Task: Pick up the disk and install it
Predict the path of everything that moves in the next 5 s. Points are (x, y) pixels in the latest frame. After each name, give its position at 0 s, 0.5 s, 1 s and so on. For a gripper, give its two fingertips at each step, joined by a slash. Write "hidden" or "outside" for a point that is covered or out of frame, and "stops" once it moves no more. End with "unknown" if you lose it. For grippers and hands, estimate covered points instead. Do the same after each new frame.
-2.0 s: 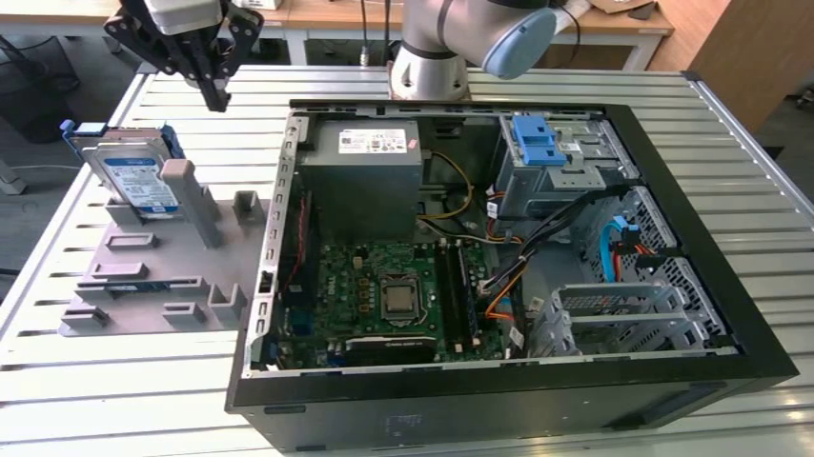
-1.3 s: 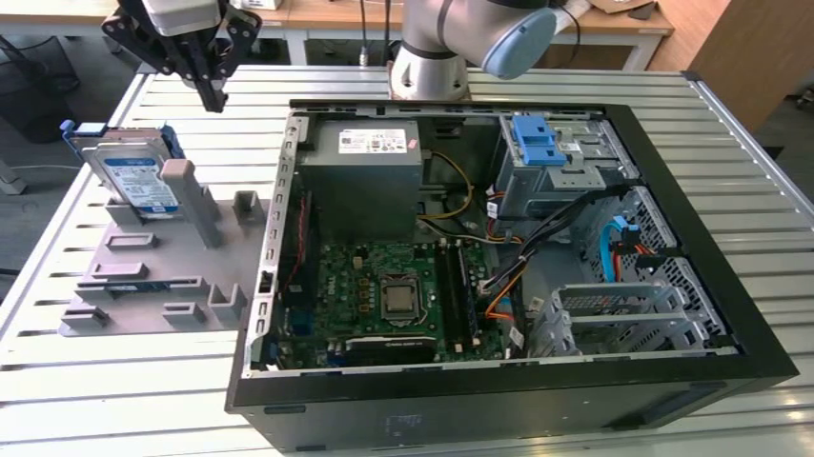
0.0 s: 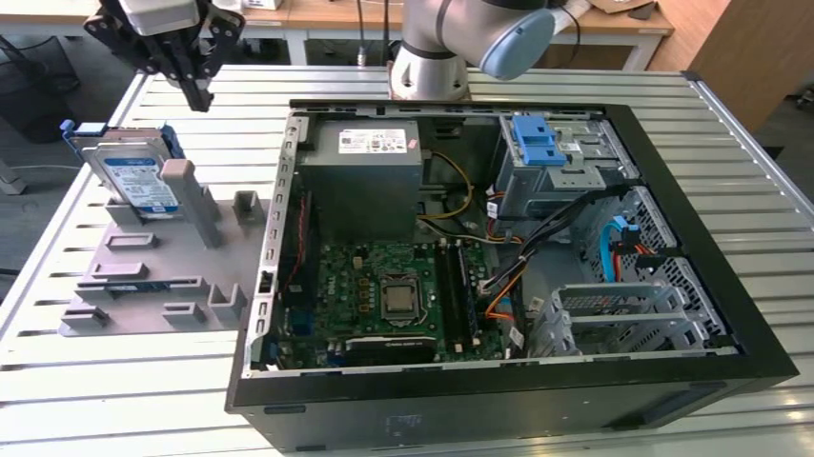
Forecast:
black robot gripper: (196, 109)/(205, 109) (191, 109)/(200, 109) (186, 109)/(195, 109) (181, 110)/(190, 110) (177, 110)/(186, 110) (172, 110)/(181, 110) (167, 110)/(176, 110) (163, 110)/(172, 110) (159, 110)/(168, 110) (155, 108)/(164, 109) (151, 107)/(160, 108)

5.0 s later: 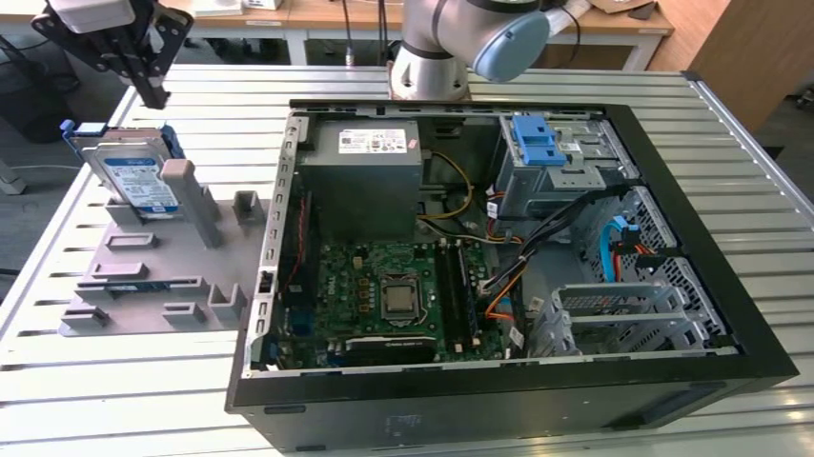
black robot gripper: (151, 107)/(160, 108) (147, 106)/(156, 107) (144, 105)/(153, 106) (141, 105)/(149, 106) (137, 105)/(146, 105) (134, 104)/(142, 105) (131, 104)/(139, 104) (127, 104)/(134, 104) (122, 104)/(130, 104) (118, 104)/(125, 104) (112, 104)/(120, 104)

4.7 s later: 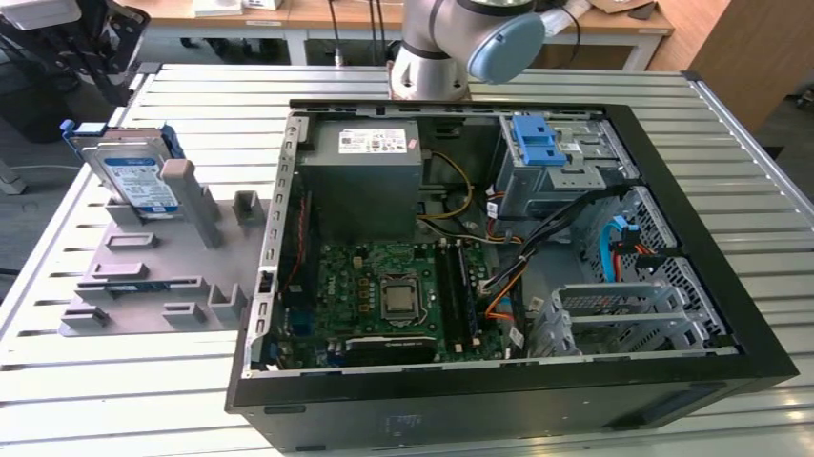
black robot gripper: (116, 104)/(123, 104) (110, 104)/(118, 104) (104, 104)/(112, 104) (98, 104)/(106, 104) (92, 104)/(100, 104) (87, 105)/(95, 105) (81, 106)/(89, 106) (76, 107)/(83, 107) stops

